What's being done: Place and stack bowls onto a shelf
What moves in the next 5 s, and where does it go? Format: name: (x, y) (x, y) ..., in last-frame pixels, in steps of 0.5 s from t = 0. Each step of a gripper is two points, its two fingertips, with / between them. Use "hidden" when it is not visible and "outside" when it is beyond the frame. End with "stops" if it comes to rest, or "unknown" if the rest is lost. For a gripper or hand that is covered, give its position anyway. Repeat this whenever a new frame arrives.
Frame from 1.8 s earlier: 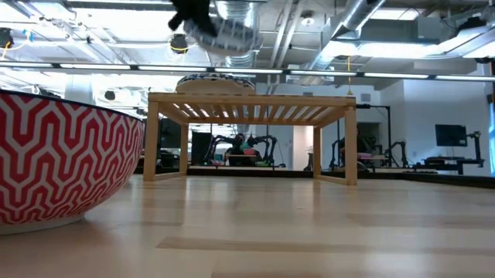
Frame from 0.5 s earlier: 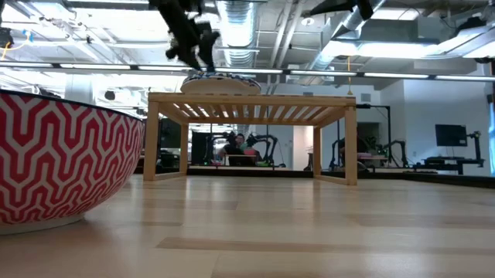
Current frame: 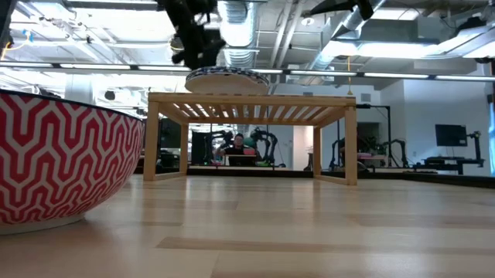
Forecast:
blue and white patterned shallow bowl: (227, 80) (227, 80) (215, 84) stops
cream shallow bowl: (227, 84) (227, 84) (214, 88) stops
red patterned bowl: (37, 158) (37, 158) (37, 158) (37, 158) (37, 158) (37, 158) (37, 158) (37, 158) (37, 158) (37, 158) (96, 148)
robot's left gripper: (209, 81)/(216, 80) (223, 79)/(229, 77) (201, 104)/(206, 104) (202, 67)/(209, 65) (203, 37)/(212, 32) (192, 12)/(202, 4) (196, 9)/outside (175, 41)/(184, 31) (130, 85)/(125, 72) (117, 139)/(100, 128) (113, 161)/(105, 157)
robot's right gripper: outside/(311, 12) outside/(311, 16) outside/(309, 15) (299, 4)/(310, 21) (288, 24)/(295, 44) (260, 12)/(266, 35) (265, 9)/(271, 32) (285, 65)/(292, 86) (270, 81)/(282, 102) (311, 55)/(321, 71) (316, 58)/(325, 74)

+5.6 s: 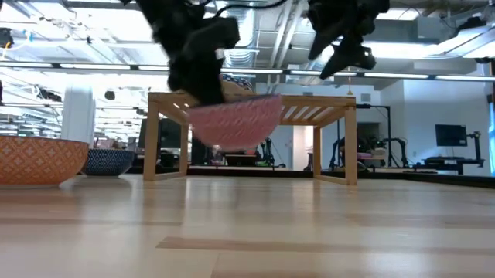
red patterned bowl: (235, 122) (261, 83) (254, 88) (272, 73) (288, 70) (293, 46) (295, 78) (294, 88) stops
robot's left gripper: (226, 114)/(226, 114) (244, 83)/(244, 83) (248, 78)/(248, 78) (267, 52)/(267, 52) (282, 29)/(282, 28) outside (156, 62)/(161, 63) (135, 81)/(141, 81) (120, 115)/(127, 116) (103, 142)/(106, 144) (101, 145)/(108, 147)
robot's right gripper: (310, 57)/(319, 77) (279, 68)/(291, 85) (285, 77)/(293, 86) (289, 82)/(298, 90) (300, 92)/(302, 94) (300, 51)/(302, 53) (308, 98)/(310, 100) (302, 98)/(311, 105) (301, 59)/(312, 70) (311, 38)/(322, 50) (308, 35)/(319, 48)

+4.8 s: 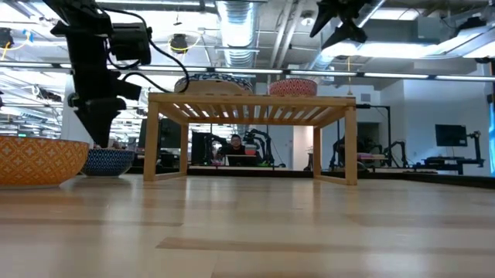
navy bowl with yellow interior: (104, 162) (104, 162) (104, 162) (104, 162) (111, 162) (120, 142) (128, 75) (168, 14) (231, 6) (255, 6) (257, 4)
robot's left gripper: (101, 144)/(105, 147) (102, 137)/(113, 137) (94, 128)/(107, 130) (83, 139)/(97, 140) (77, 167)/(90, 169) (86, 155)/(87, 155) (118, 77)/(118, 77) (159, 23)/(159, 23) outside outside outside
robot's right gripper: (310, 37)/(320, 50) (308, 34)/(318, 47) (308, 34)/(318, 47) (313, 38)/(322, 50) (313, 38)/(322, 50) (315, 38)/(324, 50) (295, 23)/(303, 37) outside outside outside outside

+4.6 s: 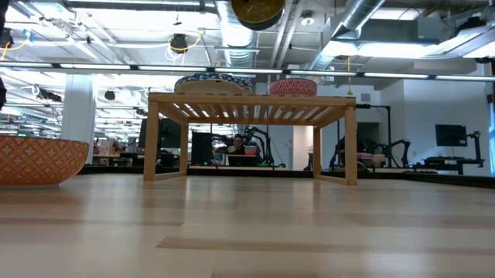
navy bowl with yellow interior: (258, 6) (257, 3) (257, 2) (259, 6) (261, 14) (253, 33) (246, 19) (242, 29) (237, 35) (237, 33) (234, 28)
robot's left gripper: outside outside outside (239, 3)/(240, 3) (246, 27)/(246, 26) (239, 44)/(239, 44) (230, 20)/(231, 20) (234, 37)/(234, 36) (228, 49)/(228, 49) (231, 44)/(231, 44) (234, 37)/(234, 37)
robot's right gripper: outside outside outside outside outside outside outside outside (263, 22)/(256, 16) (264, 22)/(257, 16) (269, 18)/(259, 11)

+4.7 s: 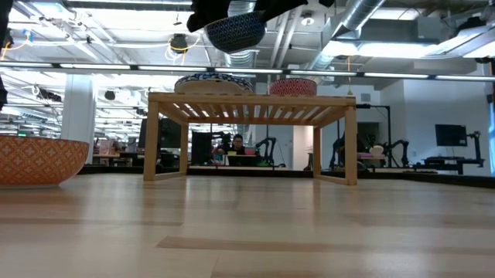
navy bowl with yellow interior: (236, 32) (233, 26) (230, 19) (232, 19) (253, 33) (274, 47) (289, 59) (296, 75) (294, 79) stops
robot's left gripper: (231, 43)/(232, 43) (236, 34)/(236, 33) (237, 32)/(237, 32) (240, 37)/(240, 36) (241, 20)/(241, 17) outside outside outside outside (182, 3)/outside (171, 39)/(177, 33)
robot's right gripper: (265, 20)/(257, 15) (273, 19)/(263, 13) (265, 34)/(253, 27) (261, 38)/(255, 35) (264, 48)/(260, 46) (278, 58)/(276, 57) (297, 69)/(295, 69) (301, 86)/(299, 85) (294, 85)/(291, 83) (300, 83)/(294, 79) (304, 59)/(300, 58)

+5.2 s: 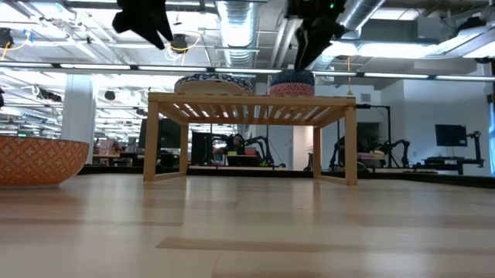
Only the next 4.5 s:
orange patterned bowl: (30, 161) (30, 161) (30, 161) (39, 160) (97, 100) (171, 34) (226, 13) (212, 2) (206, 6) (253, 15)
robot's left gripper: (166, 48)/(173, 41) (134, 81)/(140, 74) (59, 144)/(62, 142) (30, 173)/(30, 173) (105, 90)/(106, 90) (182, 45)/(182, 45) (222, 38)/(222, 38) (228, 23)/(228, 23) (236, 22)/(235, 21) (240, 30)/(240, 30)
robot's right gripper: (300, 69)/(295, 68) (300, 60)/(297, 60) (299, 37)/(297, 44) (298, 35)/(298, 43) (281, 5)/(279, 16) outside outside outside outside outside

